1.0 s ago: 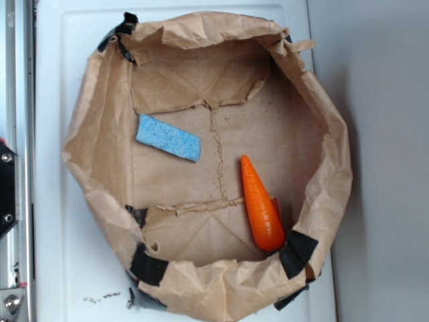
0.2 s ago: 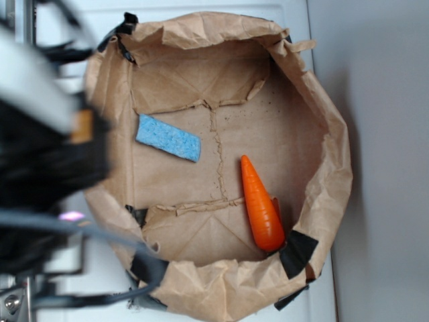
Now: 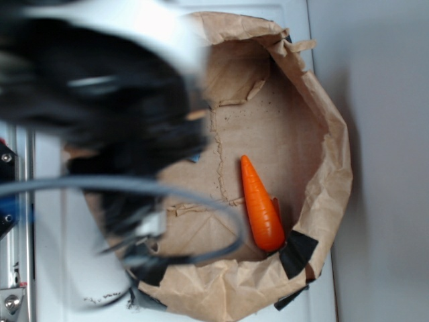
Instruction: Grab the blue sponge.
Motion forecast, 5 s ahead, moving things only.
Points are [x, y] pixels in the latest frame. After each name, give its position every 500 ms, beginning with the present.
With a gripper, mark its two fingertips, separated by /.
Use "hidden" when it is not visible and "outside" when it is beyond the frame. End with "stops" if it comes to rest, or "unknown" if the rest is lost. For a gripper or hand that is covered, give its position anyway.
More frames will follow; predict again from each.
blue sponge: [168, 138] [168, 138] [168, 138] [169, 137] [184, 136] hidden [184, 132] [184, 132] [184, 132] [184, 134] [184, 136]
black robot gripper: [146, 218]/[150, 124] [219, 181]/[226, 102] [200, 170]/[208, 97] [173, 161]/[183, 109] [187, 155]/[192, 119] [184, 160]/[195, 124] [188, 158]/[200, 123] [183, 161]/[197, 112] [182, 160]/[196, 106] [184, 160]/[196, 112] [186, 160]/[196, 118]

